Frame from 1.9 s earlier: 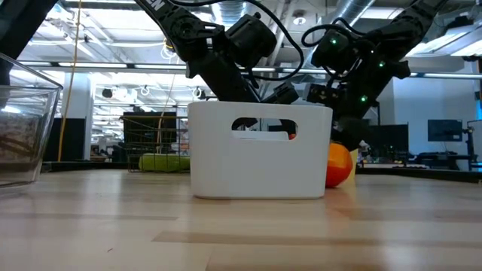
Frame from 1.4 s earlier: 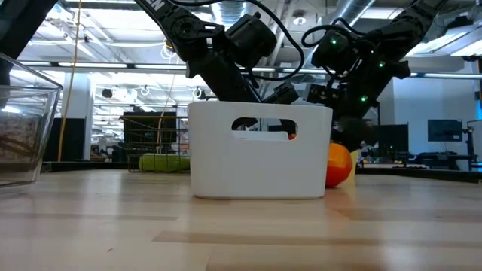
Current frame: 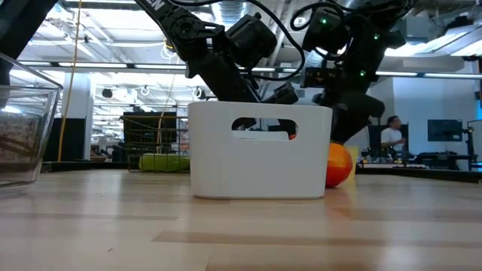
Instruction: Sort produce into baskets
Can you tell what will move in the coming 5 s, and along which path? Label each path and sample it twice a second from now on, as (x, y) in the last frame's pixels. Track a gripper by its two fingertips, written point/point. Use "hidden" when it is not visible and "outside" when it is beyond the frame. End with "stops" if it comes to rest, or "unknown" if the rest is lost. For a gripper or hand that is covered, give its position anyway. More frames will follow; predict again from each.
red pomegranate: (305, 153) (305, 153) (305, 153) (305, 153) hidden hidden (324, 111) (327, 88) (332, 52) (332, 33) (328, 25)
robot's left gripper: (258, 154)/(290, 139) (258, 154)/(290, 139) (258, 154)/(290, 139) (258, 154)/(290, 139) (250, 159)/(282, 147) (250, 158)/(282, 147) (251, 152)/(283, 142) (272, 126)/(301, 113) (304, 71)/(329, 60) (317, 48)/(342, 30) (320, 39)/(343, 21)
robot's right gripper: (327, 153)/(315, 144) (315, 147)/(316, 144) (307, 142)/(319, 146) (296, 139)/(312, 144) (292, 159)/(308, 158) (297, 158)/(310, 157) (313, 121)/(321, 125) (321, 75)/(326, 87) (331, 35)/(331, 57) (336, 4)/(323, 33) (335, 2)/(320, 30)

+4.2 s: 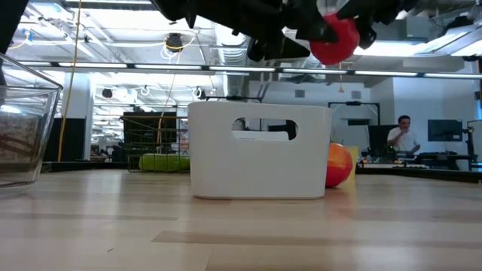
red pomegranate: (334, 38) (330, 30) (328, 25) (328, 27) (326, 26) (324, 25) (266, 21) (124, 10) (9, 14) (4, 75) (0, 123)
robot's left gripper: (310, 53)/(336, 41) (318, 42)/(344, 23) (321, 39)/(341, 24) (321, 39)/(341, 23) (320, 41)/(341, 25) (319, 38)/(340, 22) (303, 37)/(321, 18) (151, 25)/outside outside outside outside
robot's right gripper: (337, 18)/(328, 45) outside/(322, 26) (334, 5)/(319, 34) (333, 4)/(319, 34) (332, 6)/(318, 37) outside/(317, 15) outside/(335, 16) (355, 6)/(338, 33) (346, 25)/(331, 49) (346, 27)/(331, 51) (356, 51)/(337, 74)

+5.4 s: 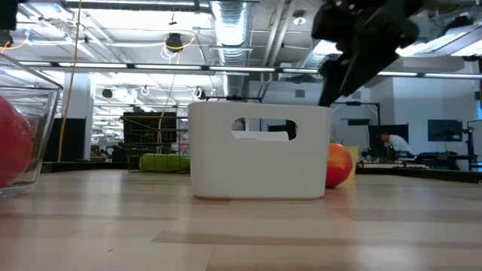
red-orange apple: (330, 165) (325, 165) (315, 165) (306, 138) (297, 110) (288, 83) (184, 45) (81, 8) hidden (0, 45) hidden
white plastic basket: (260, 151) (255, 151) (246, 151) stops
robot's left gripper: (9, 24)/outside (28, 29)/outside (47, 32)/outside (96, 32)/outside (134, 39)/(156, 2) (153, 43)/(173, 16) (151, 28)/(170, 4) (153, 31)/(171, 14) (153, 29)/(167, 15) (143, 12)/outside (141, 4)/outside
robot's right gripper: (343, 95)/(322, 108) (331, 153)/(309, 154) (329, 164)/(309, 163) (330, 155)/(312, 156) (329, 115)/(313, 122) (301, 64)/(290, 80) outside/(246, 4) outside outside outside outside/(52, 4)

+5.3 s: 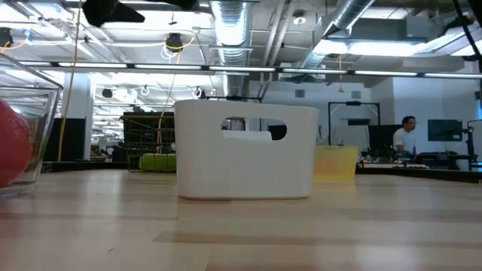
robot's left gripper: (145, 19)/outside (141, 50)/(135, 27) (134, 66)/(126, 46) (129, 74)/(124, 59) (129, 72)/(124, 58) (129, 69)/(122, 57) (129, 68)/(122, 59) (128, 63)/(109, 50) (134, 72)/(123, 64) (136, 78)/(124, 68) (136, 78)/(125, 69)
robot's right gripper: outside (242, 14)/(237, 40) (329, 19)/(321, 44) (370, 39)/(361, 61) (374, 70)/(371, 89) (378, 69)/(369, 87) (379, 71)/(369, 87) (377, 89)/(367, 102) stops

